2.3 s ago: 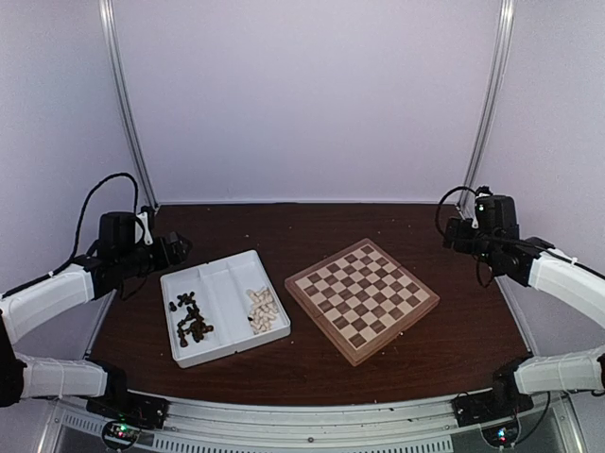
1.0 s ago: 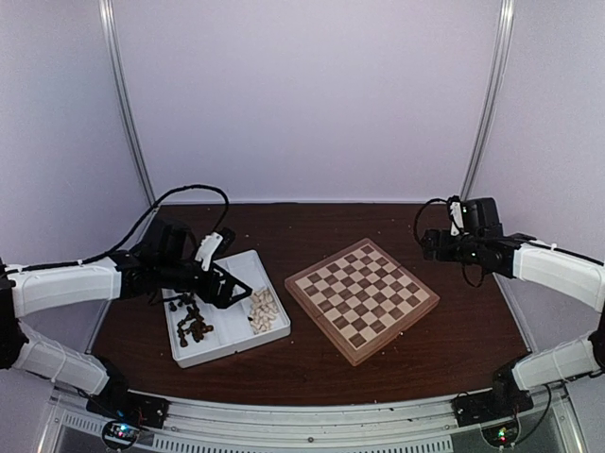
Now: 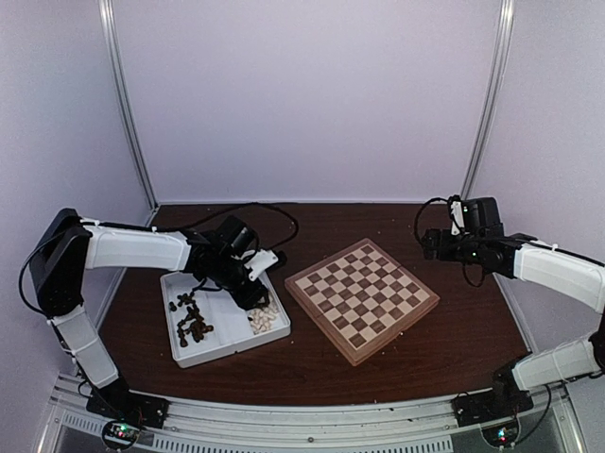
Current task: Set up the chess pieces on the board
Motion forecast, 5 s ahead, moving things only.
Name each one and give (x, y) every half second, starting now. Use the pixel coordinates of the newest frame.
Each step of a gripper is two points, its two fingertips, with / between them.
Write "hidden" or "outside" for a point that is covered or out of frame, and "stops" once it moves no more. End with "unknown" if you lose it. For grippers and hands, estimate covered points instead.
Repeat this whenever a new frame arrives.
tall white chess piece: hidden hidden hidden hidden (278, 284) (301, 285) (341, 304) (354, 314) stops
robot's left gripper: (259, 293)/(267, 304) (262, 300)/(269, 308) (265, 299)/(268, 303) (266, 290)/(269, 294) (287, 271)/(291, 275) (308, 274)/(311, 277) (355, 296)/(358, 300) (359, 304)/(366, 318) (340, 279)/(360, 309) (271, 270)/(300, 296) (231, 265)/(263, 285)
robot's right gripper: (422, 241)/(455, 244) (422, 241)/(455, 244) (422, 242)/(455, 244) (421, 242)/(453, 245) (410, 244)/(441, 246) (408, 238)/(437, 241) (414, 241)/(443, 243) (417, 244)/(446, 246) (406, 258)/(433, 258) (359, 283)/(386, 277) (342, 307)/(365, 295)

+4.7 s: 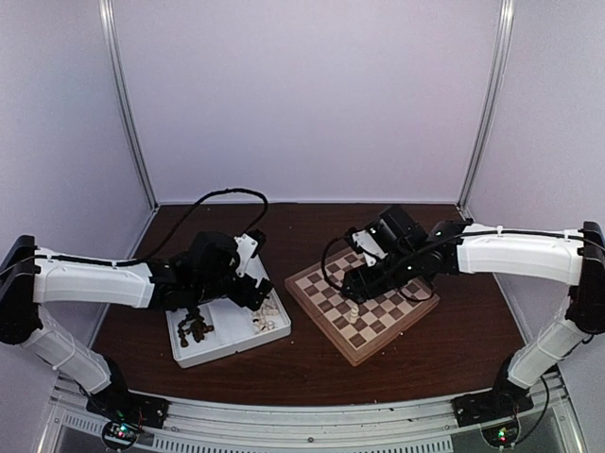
tall white chess piece: (354, 314) (354, 314) (354, 314) (354, 313) hidden hidden hidden hidden hidden (387, 316) hidden
robot's left gripper: (241, 265)/(273, 286) (226, 264)/(259, 284) (223, 267)/(256, 288) (223, 267)/(256, 287) (221, 265)/(254, 286) (211, 261)/(246, 279) (225, 260)/(259, 280) (236, 263)/(268, 284) stops
robot's right gripper: (343, 293)/(368, 282) (344, 311)/(365, 299) (347, 312)/(361, 304) (351, 311)/(356, 308) (366, 280)/(371, 277) (395, 264)/(400, 262) (398, 283)/(403, 281) (397, 303)/(401, 301) (389, 305)/(394, 303) (384, 307)/(391, 304) (379, 298)/(403, 288)

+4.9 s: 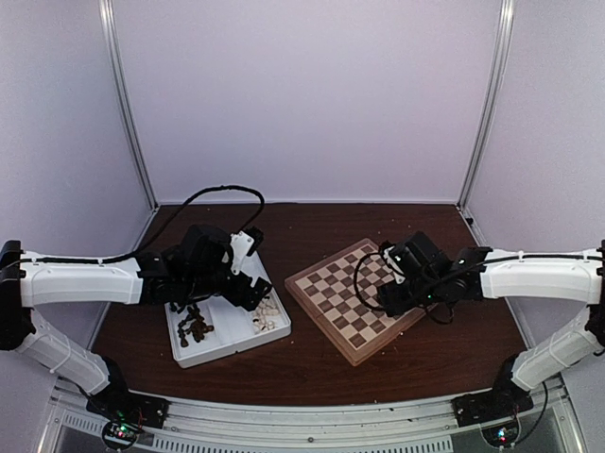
robot's right gripper: (378, 300)/(402, 289) (385, 299)/(406, 291) (386, 308)/(399, 303) (387, 308)/(394, 305) (391, 308)/(395, 306) (395, 305)/(399, 303) (395, 304)/(400, 302) (395, 304)/(400, 302) (395, 305)/(400, 303) (390, 309)/(405, 303) (394, 274)/(426, 263)

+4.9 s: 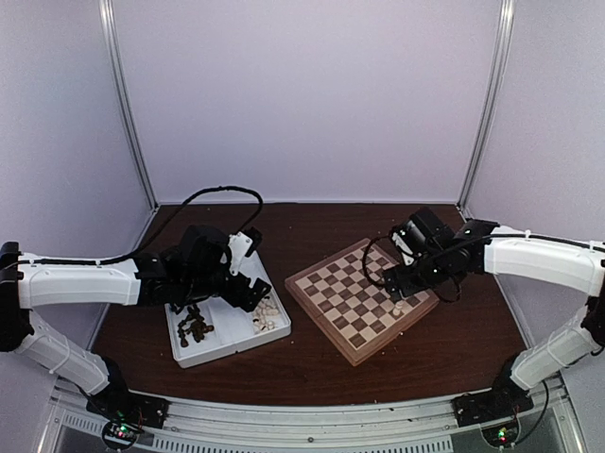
small white chess piece: hidden hidden hidden (259, 293) (259, 293) (261, 291) (268, 282) (301, 288) (333, 301) (354, 315) (354, 315)
robot's left gripper: (239, 266)/(269, 288) (234, 276)/(264, 295) (238, 283)/(256, 294) (247, 281)/(257, 288) (249, 283)/(258, 291) (252, 290)/(256, 293) (255, 274)/(258, 276) (307, 285)/(310, 289) (335, 298)/(337, 302) (351, 309)/(354, 314) (339, 306)/(346, 317)
robot's right gripper: (387, 288)/(419, 276) (402, 260)/(435, 253) (399, 257)/(431, 251) (398, 261)/(430, 255) (397, 262)/(428, 255) (394, 262)/(426, 256) (378, 265)/(407, 259) (353, 275)/(377, 268) (360, 284)/(383, 277) (368, 294)/(391, 286) (365, 301)/(384, 294)

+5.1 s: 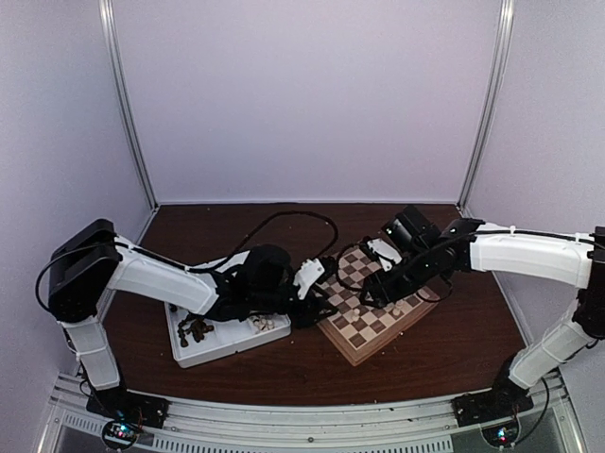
small white chess piece: (354, 315) hidden hidden hidden hidden hidden hidden hidden hidden hidden (422, 291)
robot's left gripper: (328, 298)/(336, 311) (256, 269)/(269, 279) (243, 276)/(257, 285) (241, 277)/(255, 286) (243, 274)/(257, 283) (244, 273)/(258, 282) (245, 274)/(259, 283) (246, 276)/(259, 285) (247, 275)/(261, 284) (252, 272)/(266, 281) (251, 281)/(263, 288)
robot's right gripper: (361, 302)/(379, 295) (347, 311)/(363, 303) (353, 313)/(365, 306) (354, 314)/(360, 311) (361, 297)/(365, 295) (415, 267)/(418, 266) (423, 285)/(427, 284) (421, 288)/(424, 287) (416, 290)/(429, 287) (419, 266)/(434, 263) (416, 259)/(431, 256)

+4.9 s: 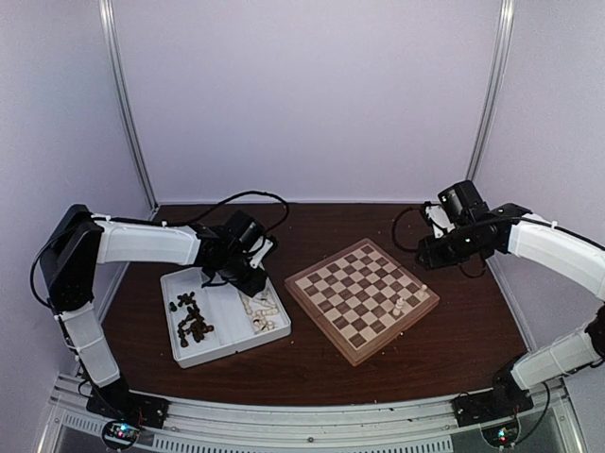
robot's left gripper: (251, 280)/(263, 288) (257, 290)/(268, 297) (260, 291)/(266, 294) (255, 284)/(266, 290) (249, 291)/(259, 300) (252, 278)/(256, 290) (254, 290)/(255, 301) (253, 296)/(254, 304) (256, 299)/(257, 304) (259, 290)/(262, 293) (303, 262)/(307, 262)
robot's right gripper: (417, 260)/(431, 257) (413, 257)/(428, 255) (412, 253)/(427, 251) (410, 252)/(425, 250) (409, 251)/(423, 250) (406, 245)/(421, 243) (406, 242)/(421, 240) (407, 244)/(421, 242) (406, 243)/(421, 241) (399, 242)/(413, 240) (359, 249)/(373, 244)

